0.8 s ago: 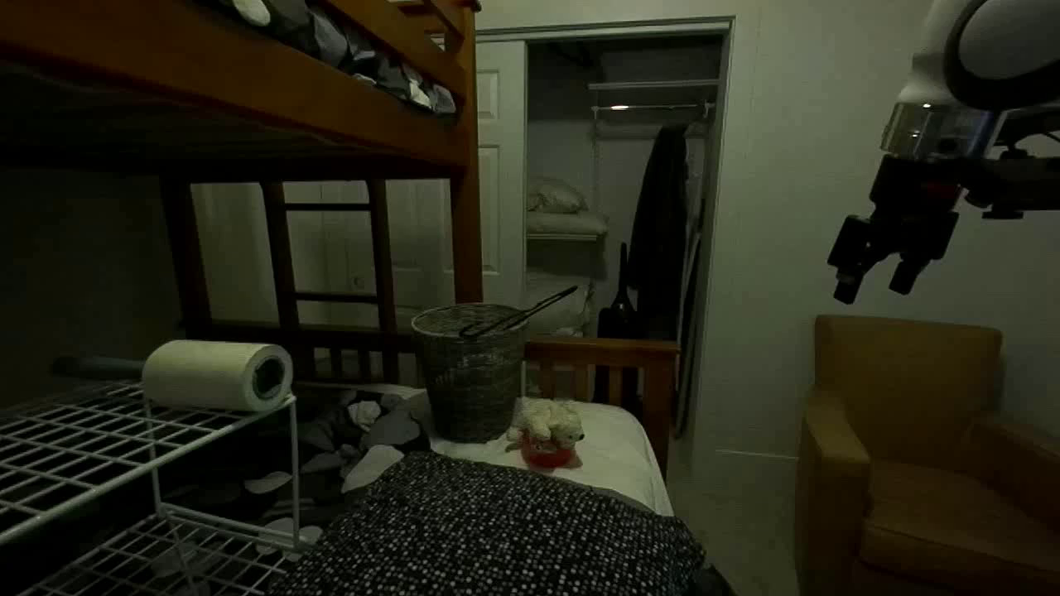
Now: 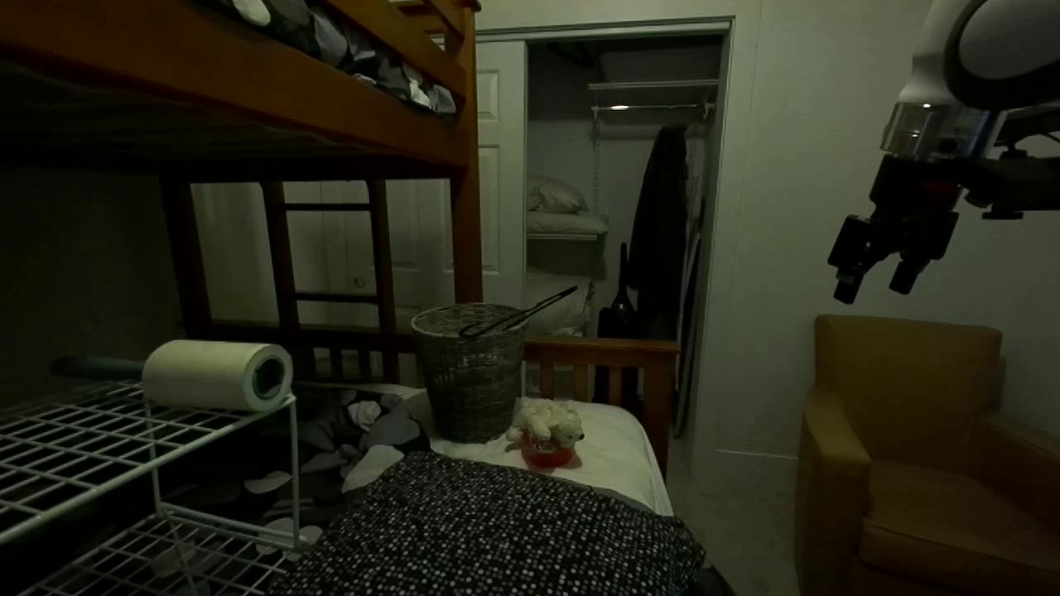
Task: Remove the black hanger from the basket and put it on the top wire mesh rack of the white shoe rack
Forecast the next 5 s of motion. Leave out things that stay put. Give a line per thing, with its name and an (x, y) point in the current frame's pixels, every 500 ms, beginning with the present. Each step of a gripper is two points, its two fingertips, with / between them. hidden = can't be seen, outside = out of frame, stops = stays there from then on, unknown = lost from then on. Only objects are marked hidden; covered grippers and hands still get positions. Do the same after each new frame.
black clothes hanger: (510, 318) (510, 318) (510, 318) (510, 318) (510, 318) (510, 318) (510, 318) (512, 318) (520, 320) (485, 282) (450, 244)
gripper: (895, 293)/(844, 303) (819, 266)/(773, 270) (695, 258)/(654, 246) (639, 268)/(601, 247) (635, 267)/(598, 246) (619, 285)/(582, 264) (596, 297)/(564, 276) (577, 299)/(559, 286) (569, 296)/(567, 294) (577, 236)/(575, 234) (559, 181)/(558, 178)

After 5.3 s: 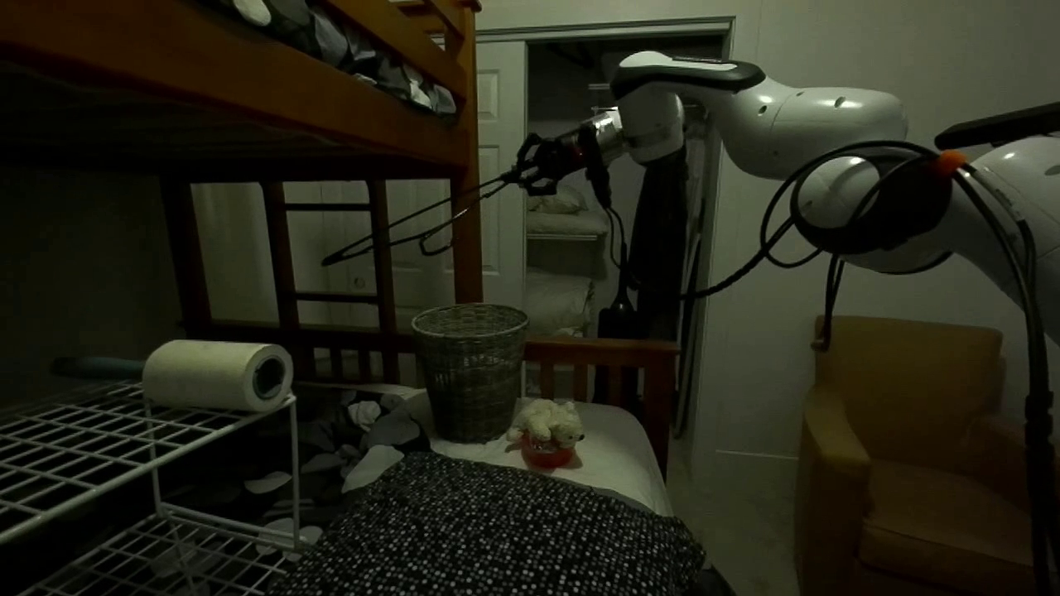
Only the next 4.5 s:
black clothes hanger: (427, 219) (380, 244) (336, 239) (302, 220) (282, 201) (235, 213) (171, 244) (146, 309) (146, 397) (152, 404)
gripper: (502, 185)/(501, 182) (467, 203)/(465, 200) (441, 187)/(441, 184) (397, 203)/(397, 199) (370, 202)/(372, 197) (360, 199)/(362, 194) (326, 230)/(327, 225) (271, 278)/(270, 272) (261, 321)/(254, 306) (301, 281)/(281, 233)

